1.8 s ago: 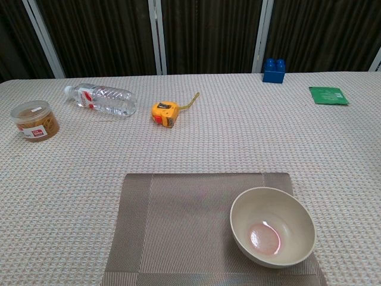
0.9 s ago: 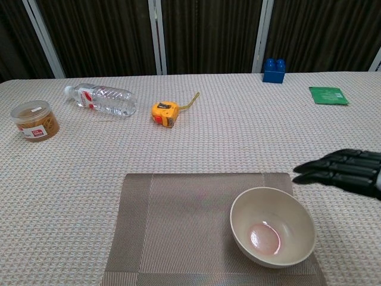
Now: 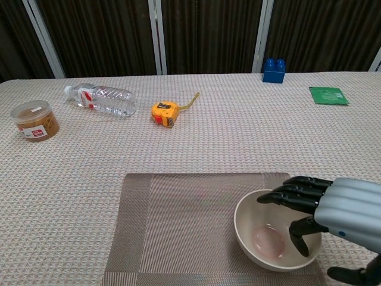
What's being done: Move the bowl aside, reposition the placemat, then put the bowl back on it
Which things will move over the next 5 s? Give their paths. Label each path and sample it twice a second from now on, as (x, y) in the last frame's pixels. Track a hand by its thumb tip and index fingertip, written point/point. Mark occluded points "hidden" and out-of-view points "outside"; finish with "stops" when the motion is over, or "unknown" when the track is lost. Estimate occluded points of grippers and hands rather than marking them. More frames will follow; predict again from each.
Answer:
beige bowl: (277, 231) (294, 185) (344, 137) (377, 129) (379, 139) stops
left robot hand: outside outside outside outside outside (0, 200)/(39, 128) (46, 265)/(84, 225) (73, 285)/(108, 266) (95, 285)/(127, 284) (108, 285)/(128, 285) (118, 285)/(127, 285)
right robot hand: (329, 272)/(306, 254) (328, 222)/(325, 211) (359, 167)/(362, 157) (380, 151)/(380, 139) outside outside outside outside outside outside outside

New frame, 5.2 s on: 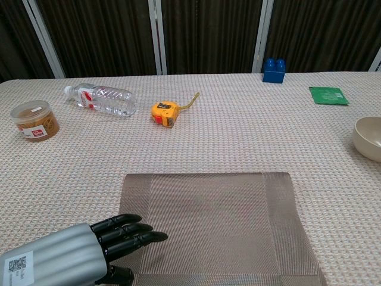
brown woven placemat: (211, 231) (213, 230) (213, 204) (207, 184) (199, 203) (199, 203) (199, 203) (199, 203) (198, 201) (195, 199) (195, 198)
left robot hand: (122, 285)/(127, 285) (131, 247)/(137, 249) (152, 94)/(157, 92) (122, 79)/(126, 66) (102, 97)/(110, 54) outside outside outside outside outside outside
right robot hand: outside outside outside outside outside (374, 170)/(355, 112) (341, 245)/(279, 179) (323, 279)/(247, 213) (313, 277)/(242, 216) (300, 262)/(239, 208) (301, 262)/(253, 224)

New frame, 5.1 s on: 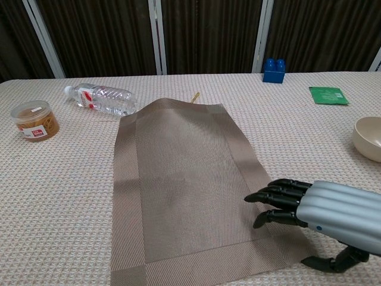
brown woven placemat: (195, 198) (197, 199) (204, 203) (252, 192) (283, 169) (277, 161) stops
left robot hand: outside outside outside outside outside outside (68, 142)/(107, 83) (99, 153)/(134, 105) (130, 171)/(161, 135) (139, 185)/(167, 156) (150, 184)/(173, 168)
right robot hand: (302, 262)/(255, 226) (295, 251)/(288, 249) (309, 246)/(304, 247) (365, 178)/(359, 178) (372, 97)/(355, 94) (373, 59)/(349, 49) outside outside outside outside outside

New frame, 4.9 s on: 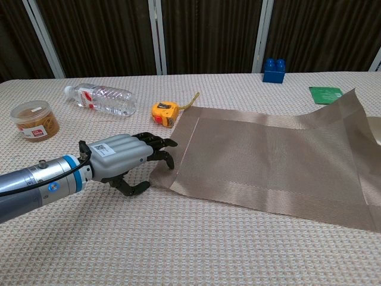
brown woven placemat: (278, 161) (279, 161) (275, 165) (267, 174) (252, 192) (223, 211) (197, 222) (190, 222) stops
left robot hand: (149, 184)/(172, 167) (156, 185)/(177, 171) (158, 190)/(162, 182) (146, 195)/(148, 187) (116, 204)/(118, 196) (75, 244)/(78, 236) (39, 277)/(43, 266) (23, 280)/(44, 265) (0, 237)/(58, 168) outside outside

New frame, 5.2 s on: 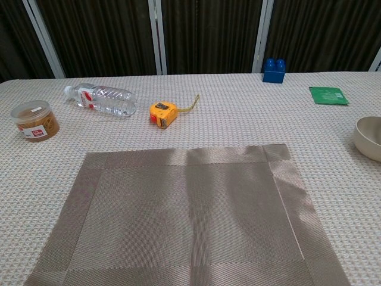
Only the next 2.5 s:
beige bowl: (380, 139) (378, 136) (346, 118) (258, 140) (203, 169) (188, 187)
right robot hand: outside (380, 156)/(380, 146) (357, 142)/(357, 131) (282, 163)/(280, 154) (251, 183)/(225, 154) (267, 188)/(204, 123)

